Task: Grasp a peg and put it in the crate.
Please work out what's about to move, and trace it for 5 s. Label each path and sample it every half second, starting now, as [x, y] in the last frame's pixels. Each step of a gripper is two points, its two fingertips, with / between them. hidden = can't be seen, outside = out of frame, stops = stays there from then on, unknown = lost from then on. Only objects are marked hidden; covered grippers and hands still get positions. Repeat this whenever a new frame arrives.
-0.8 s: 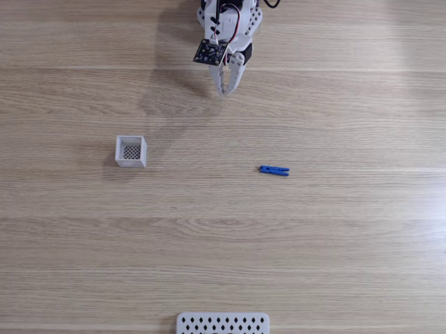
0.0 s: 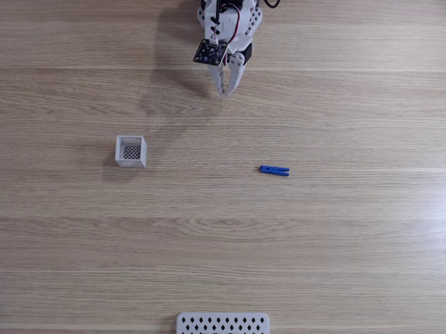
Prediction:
gripper: [224, 95]/[224, 95] [224, 95]/[224, 95] [224, 95]/[224, 95] [224, 95]/[224, 95] [224, 95]/[224, 95] [224, 95]/[224, 95] [224, 95]/[224, 95] [228, 89]/[228, 89] [222, 98]/[222, 98] [241, 114]/[241, 114] [278, 159]/[278, 159]

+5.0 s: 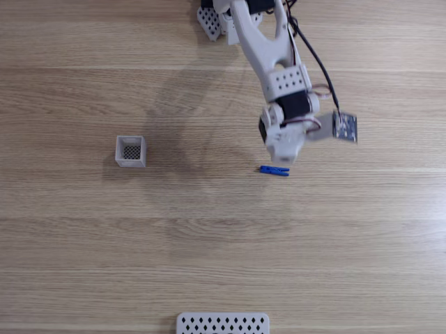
blue clothes peg: [274, 170] [274, 170] [274, 170] [274, 173] [253, 175] [196, 170] [140, 144] [122, 133] [121, 144] [123, 151] [127, 153]
gripper: [278, 159]/[278, 159] [278, 175]/[279, 170] [268, 177]/[272, 162] [265, 175]/[270, 160] [265, 176]/[267, 173] [222, 165]/[225, 162] [113, 138]/[117, 140] [124, 130]/[127, 132] [122, 145]/[126, 147] [116, 143]/[120, 146] [115, 144]/[121, 147]

